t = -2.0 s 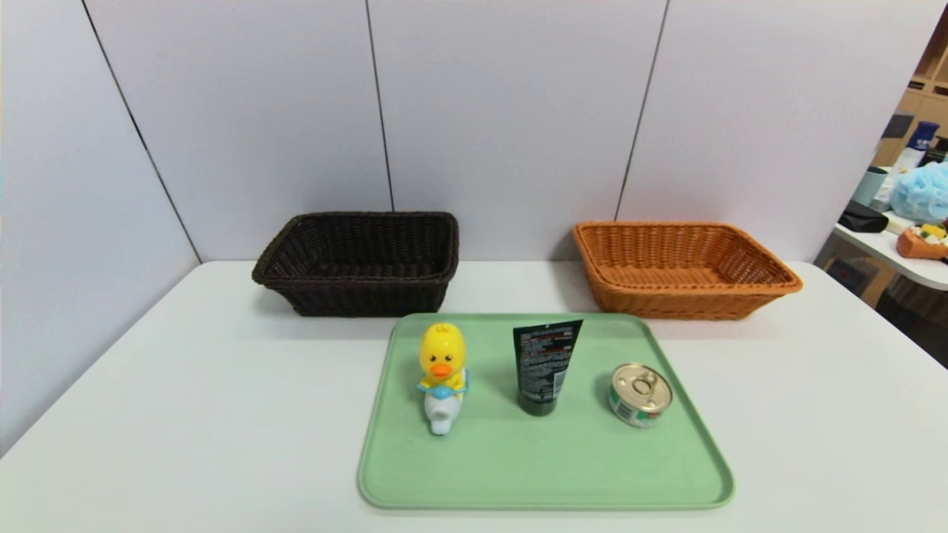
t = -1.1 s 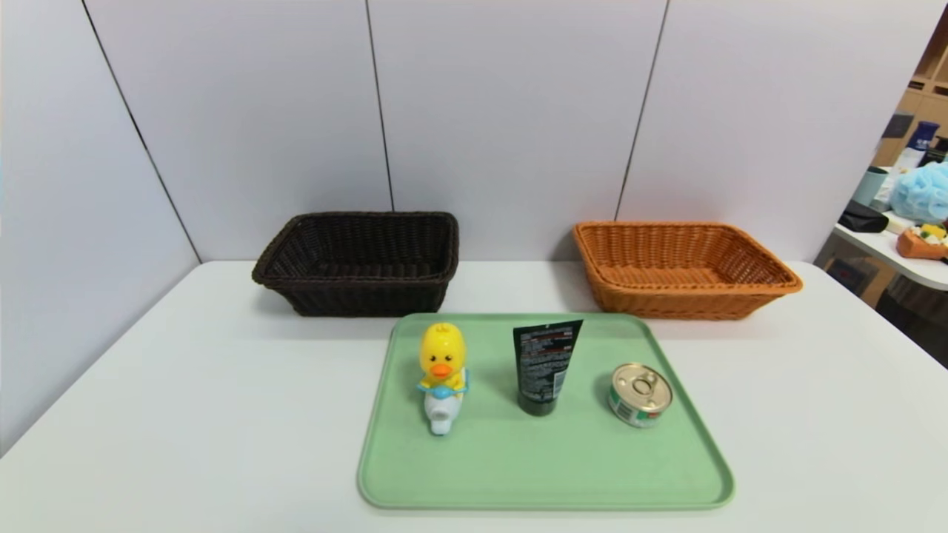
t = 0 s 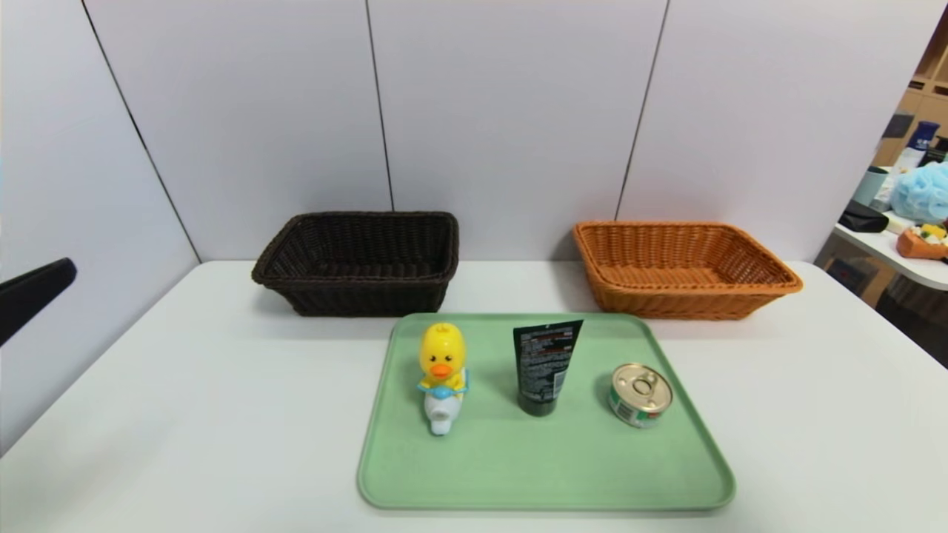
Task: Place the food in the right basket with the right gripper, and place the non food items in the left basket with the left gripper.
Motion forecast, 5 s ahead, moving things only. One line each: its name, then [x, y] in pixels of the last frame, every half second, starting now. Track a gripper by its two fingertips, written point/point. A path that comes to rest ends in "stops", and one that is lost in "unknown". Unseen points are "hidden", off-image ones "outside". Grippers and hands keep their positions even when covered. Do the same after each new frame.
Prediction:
robot's left gripper: outside/[76, 272] [118, 290]/[194, 314] [180, 297]/[251, 316] [195, 307]/[264, 323] [200, 308]/[267, 323] stops
robot's right gripper: outside [785, 419]/[834, 372] [698, 438]/[742, 393] [660, 425]/[705, 384] [643, 428]/[686, 389] [628, 414]/[671, 379] [618, 405]/[662, 373] [618, 412]/[661, 381] [619, 424]/[662, 390] stops

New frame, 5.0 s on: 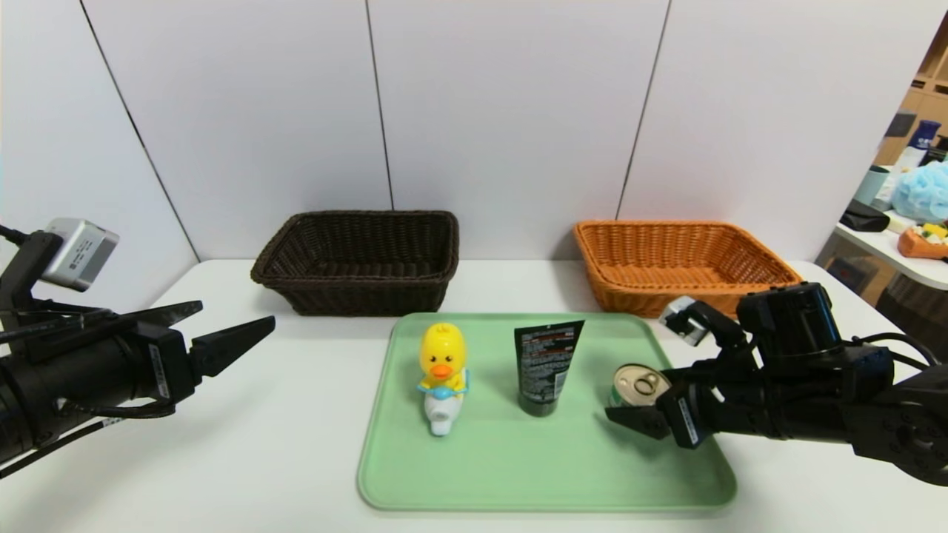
small tin can: [640, 395] [640, 395] [640, 395] [637, 384] [639, 367] [643, 348] [658, 243] [684, 196] [681, 230] [677, 239] [673, 249]
robot's left gripper: [200, 313]/[268, 325] [201, 314]/[269, 326] [204, 315]/[271, 326] [207, 314]/[273, 325] [208, 317]/[275, 329] [210, 317]/[276, 328] [212, 318]/[278, 329] [212, 319]/[278, 330] [216, 319]/[281, 330] stops
robot's right gripper: [615, 424]/[659, 390] [612, 422]/[655, 389] [614, 422]/[655, 391] [621, 415]/[646, 396] [622, 415]/[646, 396] [624, 367]/[649, 349] [636, 254]/[668, 242] [663, 205]/[696, 201] [666, 237]/[696, 235] [662, 251]/[692, 248] [660, 261]/[689, 259]

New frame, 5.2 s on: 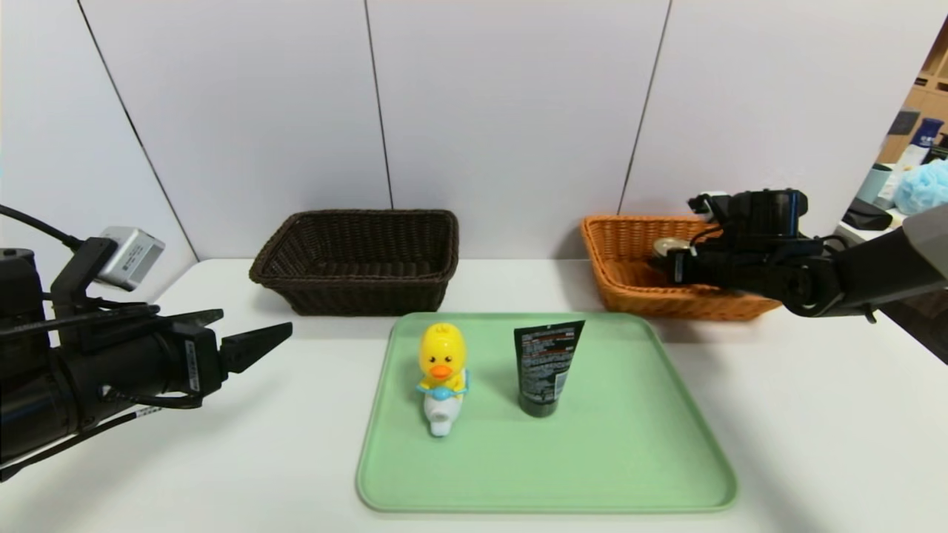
robot's left gripper: [222, 321]/[286, 331] [223, 321]/[287, 331] [222, 301]/[286, 310] [248, 305]/[314, 316] [297, 344]/[361, 366] [335, 352]/[396, 384] [367, 376]/[425, 414] [387, 374]/[449, 414] [400, 358]/[463, 396] [409, 362]/[471, 398] [413, 356]/[475, 389]
robot's right gripper: [657, 260]/[691, 257] [652, 251]/[697, 247] [662, 184]/[719, 178] [703, 154]/[778, 146] [747, 184]/[832, 173] [750, 161]/[840, 149] [753, 160]/[843, 148] [752, 169]/[842, 157] [750, 177]/[839, 165] [749, 177]/[839, 164] [746, 189]/[834, 176]

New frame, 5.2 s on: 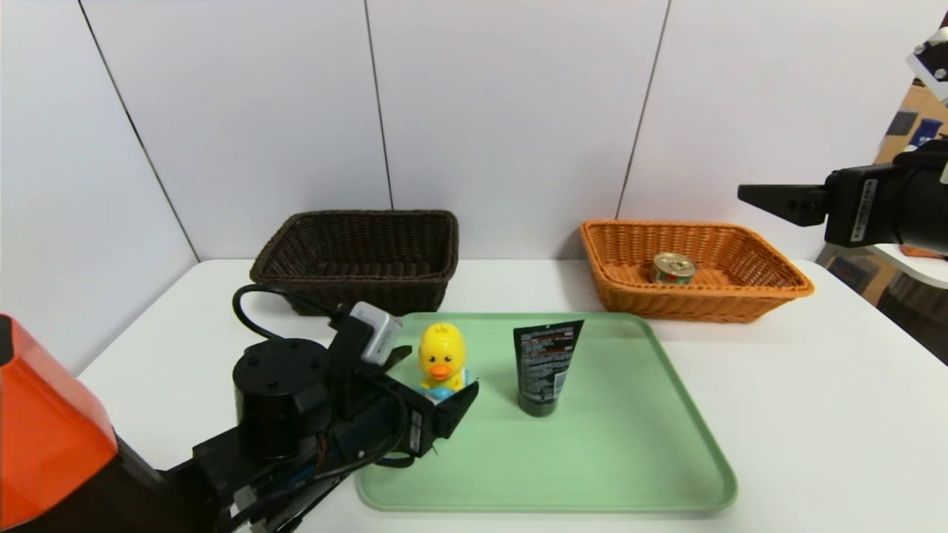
robot's left gripper: [412, 357]/[475, 390] [409, 361]/[472, 396] [421, 351]/[486, 383] [427, 354]/[491, 385] [428, 355]/[491, 386] [430, 349]/[494, 379] [429, 342]/[493, 368] [428, 343]/[492, 366] [426, 349]/[490, 371] [426, 349]/[490, 371] [426, 339]/[487, 356]
robot's right gripper: [748, 192]/[836, 179] [750, 192]/[839, 179] [750, 201]/[839, 187] [750, 209]/[838, 194] [750, 210]/[837, 196] [748, 213]/[836, 199] [750, 217]/[838, 202] [753, 219]/[841, 204] [758, 217]/[847, 202] [758, 229]/[846, 213] [758, 234]/[846, 218]

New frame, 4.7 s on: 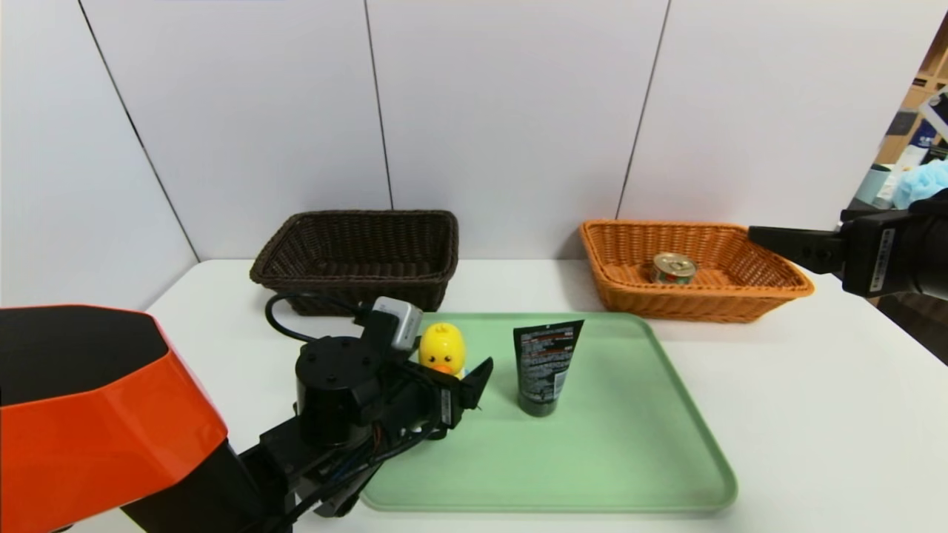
yellow duck toy: [443, 378] [442, 369] [442, 359] [445, 342] [430, 280] [368, 216] [346, 206] [338, 207] [325, 228] [323, 235] [327, 239]
robot's left gripper: [425, 344]/[490, 364] [435, 345]/[474, 356] [446, 351]/[460, 355] [446, 338]/[460, 342] [443, 279]/[459, 281] [363, 208]/[377, 207] [335, 199]/[349, 199] [335, 208]/[348, 207] [320, 230]/[332, 230] stops
robot's right gripper: [758, 233]/[846, 218] [758, 234]/[846, 218] [757, 237]/[845, 220] [756, 245]/[843, 228] [756, 254]/[843, 237] [759, 255]/[847, 238] [766, 253]/[854, 235] [789, 265]/[880, 246] stops

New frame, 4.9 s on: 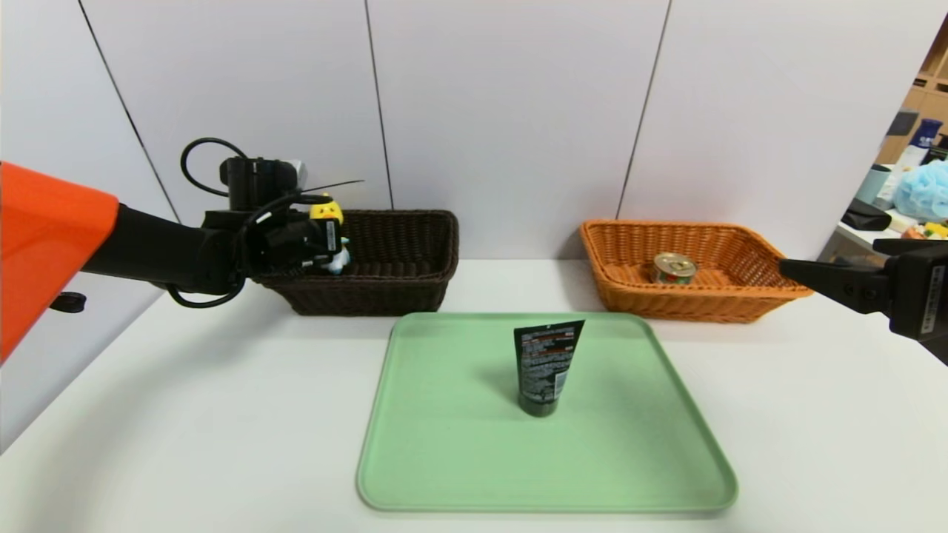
robot's left gripper: [317, 233]/[335, 233] [305, 226]/[347, 224] [331, 174]/[387, 177] [397, 232]/[447, 253] [456, 280]/[504, 327] [488, 331]/[535, 386] [520, 336]/[570, 391] [544, 339]/[597, 394] [552, 345]/[602, 395] [549, 355]/[598, 403] [563, 363]/[581, 380]
robot's right gripper: [789, 266]/[880, 247] [788, 266]/[878, 247] [785, 267]/[874, 247] [786, 268]/[876, 249] [793, 267]/[884, 248] [802, 268]/[894, 253] [815, 281]/[909, 266] [821, 286]/[916, 271] [833, 287]/[929, 271] [830, 296]/[925, 280] [827, 304]/[921, 286]

